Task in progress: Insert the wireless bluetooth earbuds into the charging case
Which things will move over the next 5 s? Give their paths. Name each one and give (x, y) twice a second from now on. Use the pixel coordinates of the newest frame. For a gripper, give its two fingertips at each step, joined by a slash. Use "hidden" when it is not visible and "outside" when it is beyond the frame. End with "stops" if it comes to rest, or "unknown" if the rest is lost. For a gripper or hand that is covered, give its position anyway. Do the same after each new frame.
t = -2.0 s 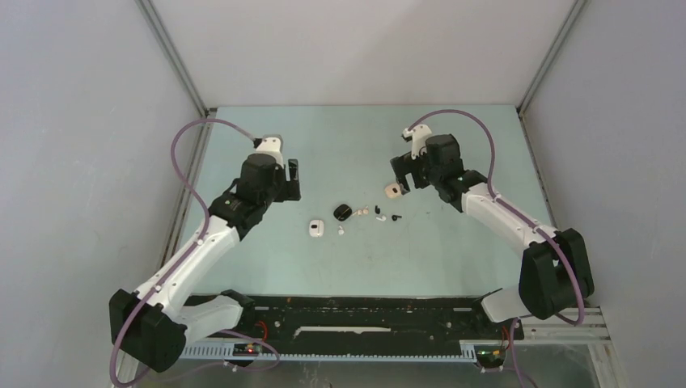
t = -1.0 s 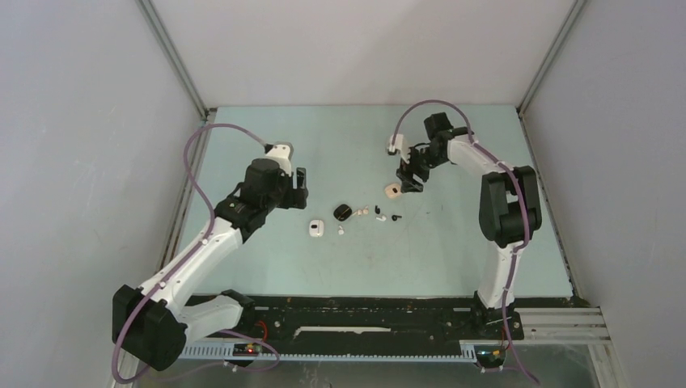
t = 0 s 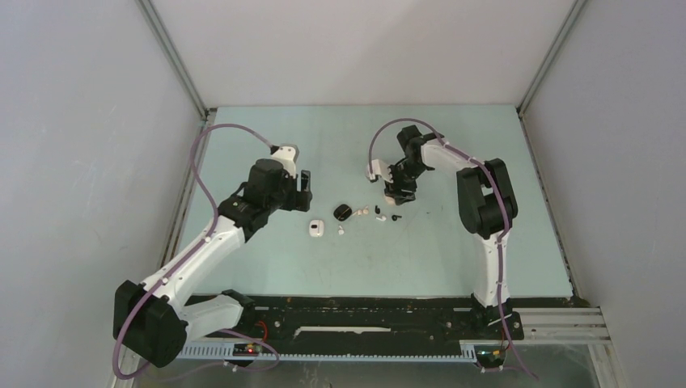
pink charging case: (391, 198) (389, 199) (384, 197) (370, 195) (366, 203) (365, 202) (364, 205) (364, 212) (364, 224) (367, 232) (370, 239)
robot's left gripper: (287, 191)/(311, 195) (290, 192)/(313, 197) (309, 193)/(330, 196) (339, 187)/(350, 185) (353, 198)/(362, 197) (360, 205)/(366, 204) (367, 207)/(370, 206) (360, 210)/(363, 211) (358, 228)/(360, 233) (364, 236)/(366, 242) (368, 243)/(369, 249)
robot's right gripper: (397, 204)/(394, 190) (395, 205)/(393, 195) (390, 195)/(391, 182) (376, 207)/(379, 193) (375, 207)/(378, 192) (372, 209)/(375, 194) (371, 210)/(374, 195) (378, 214)/(382, 189) (383, 252)/(377, 233) (382, 248)/(379, 232) (376, 249)/(373, 233)

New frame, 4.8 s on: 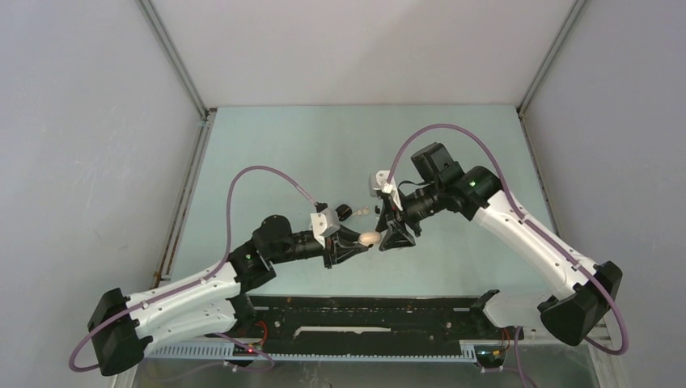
robot's right gripper: (379, 248)/(375, 232) (377, 238)/(375, 225) (383, 237)/(379, 222) (381, 251)/(377, 240) (381, 246)/(380, 239) (383, 243)/(382, 236) (382, 245)/(380, 238) (382, 246)/(380, 238) (382, 242)/(380, 231) (382, 237)/(381, 227) (385, 231)/(383, 220)

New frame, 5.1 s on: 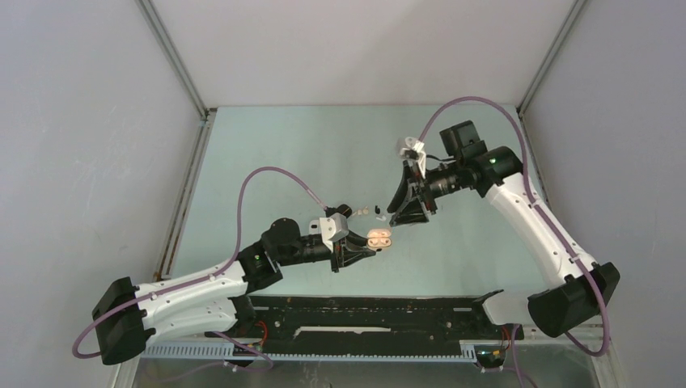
pink charging case: (378, 238) (360, 230) (316, 207) (310, 202) (312, 203) stops
robot's left gripper: (375, 247)/(376, 251) (356, 238)/(357, 242) (317, 215)/(319, 218) (312, 210)/(314, 212) (314, 211)/(317, 214) stops
robot's right gripper: (390, 222)/(387, 211) (400, 206)/(400, 199) (372, 202)/(373, 198) (355, 203)/(357, 201) (350, 202)/(354, 198) (354, 207)/(358, 203) (355, 209)/(359, 205) (355, 214)/(359, 209) (356, 216)/(361, 212) (357, 216)/(361, 212) (363, 217)/(365, 214)

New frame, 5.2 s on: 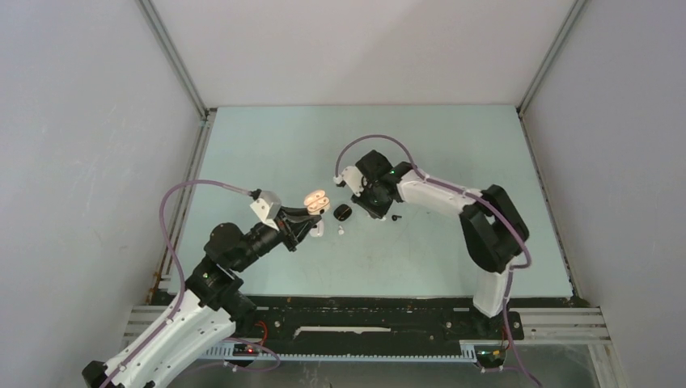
pink earbud: hidden hidden hidden (349, 190) (327, 191) (317, 194) (309, 197) stops
robot's right gripper: (373, 215)/(375, 212) (391, 173)/(393, 168) (382, 157)/(382, 152) (353, 188)/(352, 185) (330, 190)/(328, 188) (321, 194)/(319, 191) (308, 201)/(306, 199) stops

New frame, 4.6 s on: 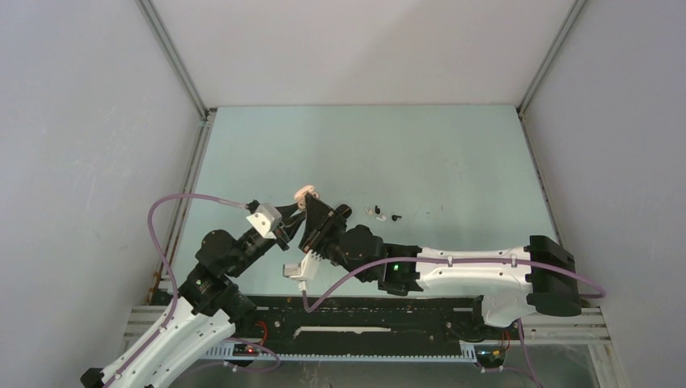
pink charging case: (307, 196) (307, 197) (308, 197) (309, 199) (309, 199) (309, 199) (316, 203) (322, 207) stops
pink earbud: (305, 198) (305, 199) (305, 201) (306, 204) (306, 204) (307, 204) (313, 209) (319, 213) stops
robot's left gripper: (307, 206)/(310, 209) (309, 207)/(311, 210) (308, 207)/(311, 210) (309, 209)/(311, 212) (309, 208)/(311, 211) (309, 207)/(311, 210) (317, 213)/(320, 216) (323, 217)/(325, 220) stops
robot's right gripper: (308, 198)/(306, 196) (307, 200)/(304, 198) (307, 202)/(304, 200) (308, 206)/(305, 204) (315, 207)/(308, 201) (342, 187)/(336, 173) (439, 153)/(448, 139) (399, 177)/(407, 170) (360, 197)/(366, 193) (355, 207)/(361, 202) (359, 209)/(366, 204)

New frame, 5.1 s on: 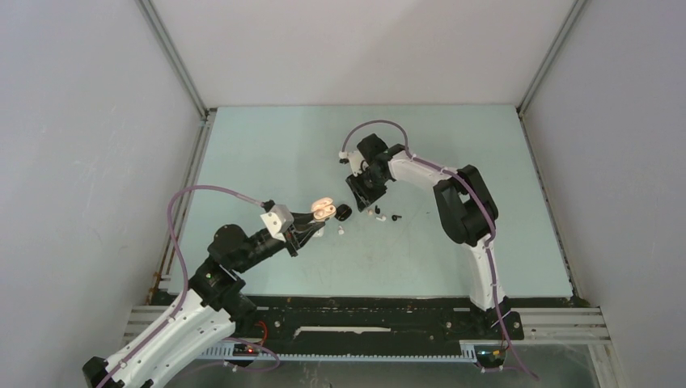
robot's right gripper: (360, 210)/(366, 205) (357, 219)/(363, 214) (361, 231)/(366, 225) (363, 214)/(368, 208) (364, 212)/(370, 206) (363, 215)/(368, 208) (363, 216)/(368, 209) (364, 217)/(368, 212) (368, 213)/(370, 210) (383, 175)/(386, 171) (390, 154)/(392, 149)

